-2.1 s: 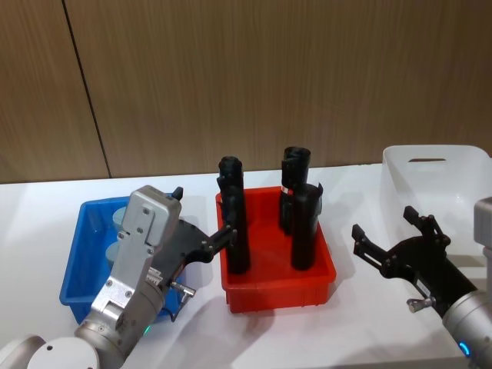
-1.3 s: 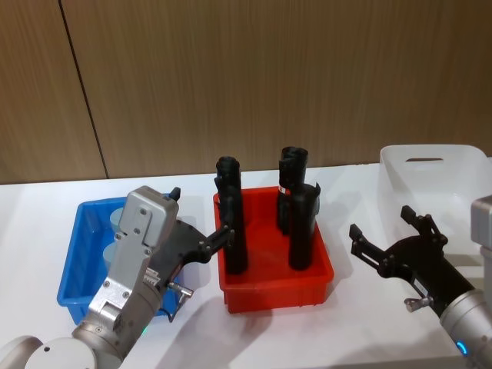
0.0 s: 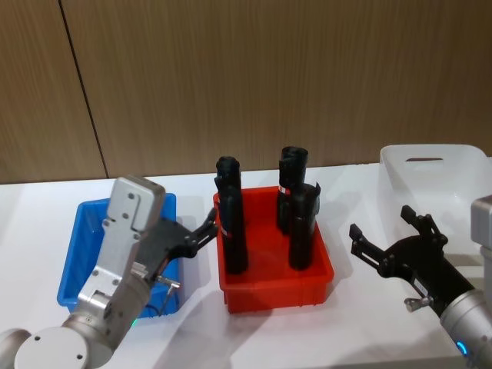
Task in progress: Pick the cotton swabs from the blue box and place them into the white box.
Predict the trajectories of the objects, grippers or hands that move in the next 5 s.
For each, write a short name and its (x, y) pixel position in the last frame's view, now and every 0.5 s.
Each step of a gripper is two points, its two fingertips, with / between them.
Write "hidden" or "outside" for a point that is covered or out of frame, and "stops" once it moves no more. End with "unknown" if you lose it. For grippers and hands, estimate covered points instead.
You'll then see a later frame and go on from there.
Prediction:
cotton swab jar with blue lid: hidden hidden hidden (122, 266) (122, 266) (122, 266) (122, 266) (123, 265) (126, 252) (143, 222) (178, 186)
robot's left gripper: (160, 197)/(210, 217) (122, 215)/(173, 227) (99, 234)/(148, 242) (92, 246)/(139, 252) (91, 251)/(136, 256) (90, 254)/(135, 259) (92, 256)/(136, 261) (102, 256)/(132, 259) (105, 245)/(133, 248) (121, 208)/(150, 217) (156, 168)/(184, 181)

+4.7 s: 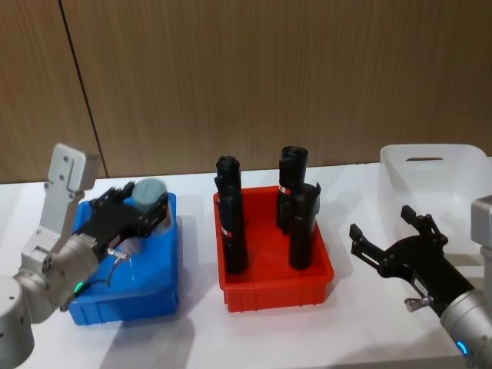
cotton swab jar with blue lid: (153, 207) (195, 171) (226, 163) (252, 157) (259, 158) (264, 159) stops
robot's left gripper: (133, 192)/(161, 202) (176, 152)/(204, 168) (218, 133)/(243, 151) (234, 134)/(257, 151) (242, 135)/(264, 151) stops
robot's right gripper: (353, 227)/(403, 209) (353, 227)/(403, 209) (353, 227)/(403, 209) (353, 227)/(403, 209) (353, 227)/(403, 209) (349, 228)/(399, 208) (330, 223)/(376, 195) (314, 207)/(357, 177) (296, 202)/(335, 173) (278, 197)/(316, 168) (265, 192)/(302, 163)

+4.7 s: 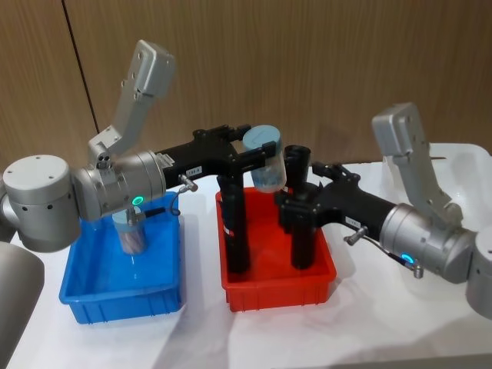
cotton swab jar with blue lid: (264, 159) (264, 159) (263, 159) (264, 157) (267, 152) (266, 148) (270, 145) (299, 142) (327, 140) (365, 137) (411, 137)
robot's right gripper: (273, 195)/(310, 166) (260, 191)/(296, 162) (254, 190)/(289, 161) (253, 183)/(284, 157) (257, 175)/(279, 156) (255, 172)/(278, 153) (256, 170)/(279, 151) (274, 164)/(298, 148) (304, 164)/(329, 150) (346, 158)/(372, 148) (393, 156)/(420, 149)

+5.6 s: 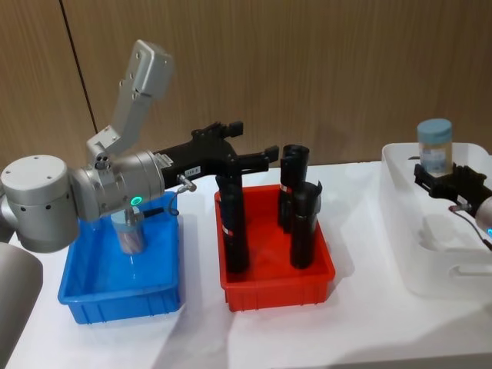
cotton swab jar with blue lid: (436, 149) (426, 208) (429, 211) (424, 212) (425, 211) (427, 211) (428, 211) (425, 212) stops
robot's left gripper: (239, 131)/(272, 156) (239, 131)/(272, 156) (239, 131)/(272, 156) (239, 131)/(272, 155) (239, 131)/(272, 156) (229, 144)/(265, 169) (214, 161)/(254, 187) (199, 177)/(243, 202) (183, 191)/(231, 215) (177, 196)/(227, 219) (177, 196)/(227, 219)
robot's right gripper: (417, 167)/(444, 163) (419, 170)/(452, 166) (417, 171)/(458, 167) (417, 170)/(458, 166) (417, 170)/(458, 166) (411, 177)/(453, 171) (397, 190)/(440, 180) (381, 204)/(426, 191) (364, 218)/(411, 202) (353, 227)/(403, 209) (353, 227)/(402, 209)

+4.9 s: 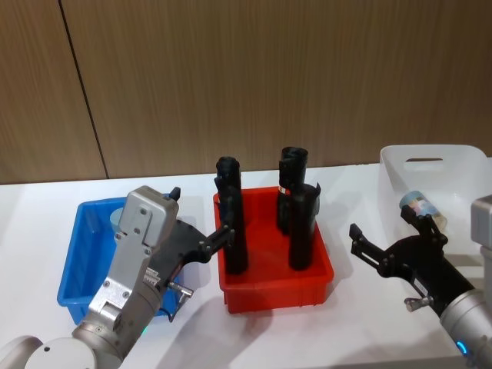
robot's right gripper: (353, 227)/(403, 209) (341, 229)/(388, 208) (315, 231)/(356, 207) (302, 228)/(339, 204) (304, 221)/(340, 201) (312, 214)/(347, 197) (312, 210)/(347, 194) (304, 208)/(337, 192) (298, 207)/(331, 190) (293, 204)/(325, 186) (289, 200)/(314, 185)

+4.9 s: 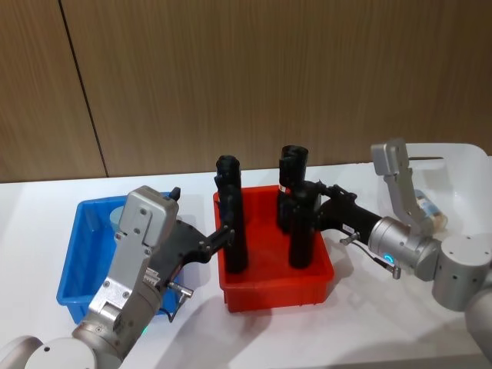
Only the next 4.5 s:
black garbage bag roll: (303, 225) (300, 217) (303, 197) (334, 159) (391, 129) (431, 140) (454, 173) (477, 206) (479, 216) (476, 219)
robot's right gripper: (289, 201)/(316, 185) (288, 195)/(306, 184) (288, 174)/(305, 163) (318, 130)/(339, 119) (377, 95)/(402, 86) (441, 94)/(469, 87) (471, 125)/outside (476, 148)/outside (469, 157)/outside (470, 158)/outside

